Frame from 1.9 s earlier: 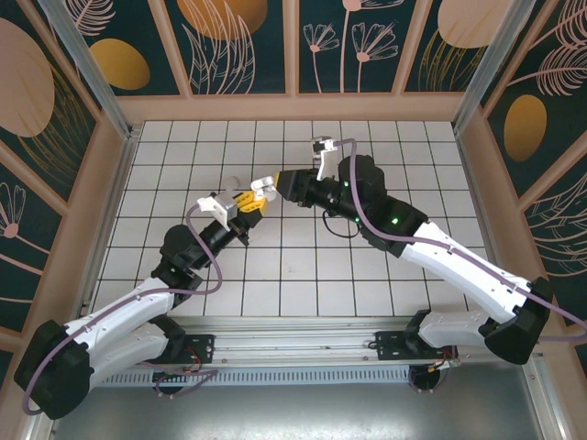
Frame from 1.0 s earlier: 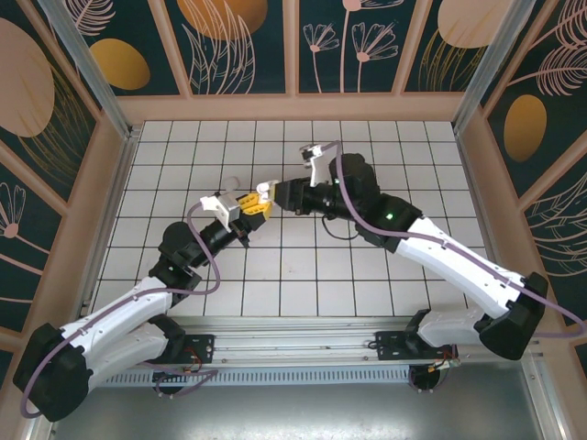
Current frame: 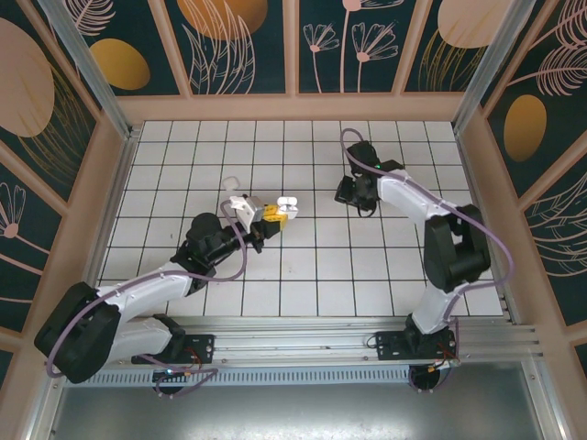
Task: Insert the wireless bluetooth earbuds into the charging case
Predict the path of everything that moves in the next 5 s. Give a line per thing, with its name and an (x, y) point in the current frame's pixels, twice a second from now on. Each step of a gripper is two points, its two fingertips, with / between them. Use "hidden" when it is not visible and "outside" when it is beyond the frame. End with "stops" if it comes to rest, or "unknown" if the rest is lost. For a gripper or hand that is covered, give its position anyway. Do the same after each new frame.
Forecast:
white charging case: (287, 207) (293, 205) (298, 204) (299, 203) (300, 203) (302, 202) (300, 199) (297, 194) (294, 190) stops
white earbud: (283, 208) (289, 206) (294, 204) (295, 204) (296, 203) (297, 202) (296, 198) (292, 193) (289, 189) (287, 186) (287, 185)
robot's left gripper: (282, 212)/(284, 214) (288, 209)/(290, 211) (293, 208)/(295, 210) (294, 207)/(296, 210) (296, 205)/(298, 208) (296, 205)/(298, 207) (295, 202)/(296, 204) (293, 198)/(294, 200) (288, 192)/(289, 194) stops
robot's right gripper: (342, 198)/(355, 203) (337, 194)/(350, 197) (338, 199)/(351, 201) (339, 199)/(349, 201) (341, 200)/(349, 201) (341, 199)/(349, 200) (341, 176)/(349, 177) (331, 166)/(339, 165) (322, 165)/(330, 164) (306, 170)/(314, 167) (296, 180)/(303, 176)

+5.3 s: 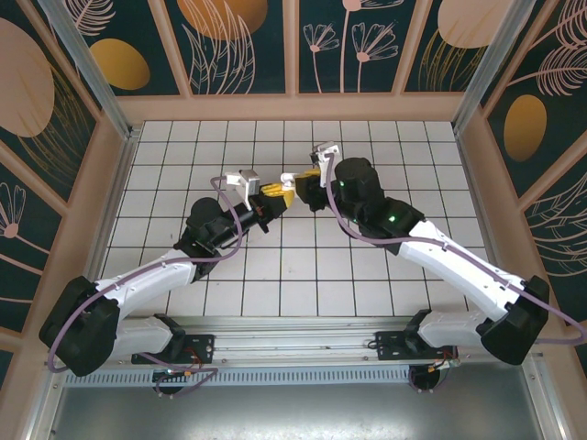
white charging case: (293, 186) (292, 185) (291, 185) (291, 186) (291, 187) (292, 187) (293, 187) (293, 186) (293, 186) (299, 194) (301, 199)
white earbud: (287, 184) (286, 184) (286, 184) (286, 185) (286, 186) (287, 186) (287, 186) hidden (289, 185) (294, 194) (296, 201)
robot's left gripper: (288, 189)/(290, 190) (287, 188)/(289, 189) (287, 187)/(289, 188) (286, 189)/(288, 191) (287, 189)/(289, 191) (288, 190)/(289, 192) (288, 189)/(290, 191) (288, 189)/(290, 191) (289, 189)/(291, 191) (291, 195)/(293, 197) (295, 203)/(296, 206)
robot's right gripper: (298, 178)/(305, 175) (296, 176)/(304, 174) (297, 175)/(305, 173) (297, 175)/(305, 172) (297, 179)/(306, 176) (296, 180)/(305, 177) (295, 182)/(305, 179) (294, 182)/(306, 179) (297, 172)/(311, 168) (323, 163)/(335, 164) (303, 176)/(309, 179)

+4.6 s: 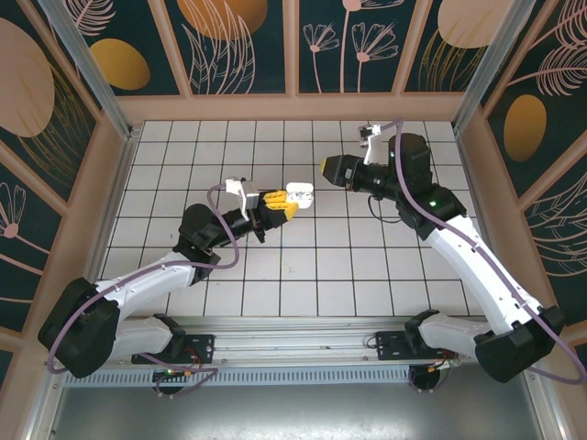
white charging case: (300, 195) (302, 200) (300, 200) (283, 197) (257, 201) (271, 230) (282, 232) (293, 233) stops
robot's left gripper: (293, 199)/(294, 202) (295, 203)/(296, 206) (294, 199)/(295, 202) (279, 196)/(281, 198) (250, 204)/(252, 204) (266, 230)/(268, 230) (297, 231)/(298, 230) (293, 234)/(296, 232) (276, 218)/(289, 216) (207, 172)/(244, 172) (165, 203)/(200, 200)
robot's right gripper: (321, 165)/(331, 166) (300, 180)/(306, 182) (299, 184)/(304, 186) (314, 180)/(321, 178) (342, 192)/(353, 196) (347, 205)/(359, 210) (351, 210)/(364, 215) (356, 210)/(369, 215) (367, 209)/(386, 215) (386, 193)/(417, 204) (403, 205)/(432, 219)

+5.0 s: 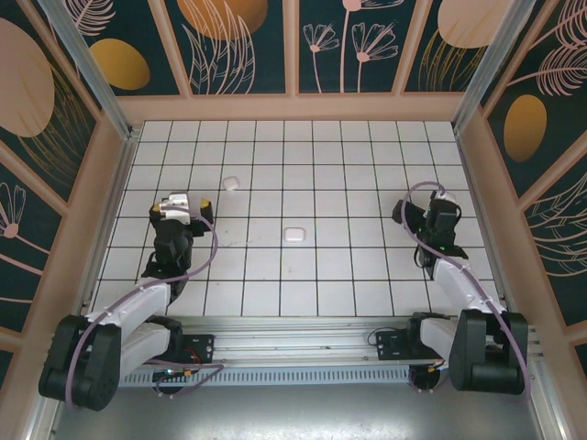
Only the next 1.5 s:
robot's left gripper: (166, 202)/(201, 200) (148, 206)/(182, 199) (159, 201)/(192, 197) (157, 199)/(190, 194)
robot's right gripper: (403, 205)/(432, 218) (408, 201)/(438, 212) (403, 197)/(433, 205) (397, 197)/(427, 202)

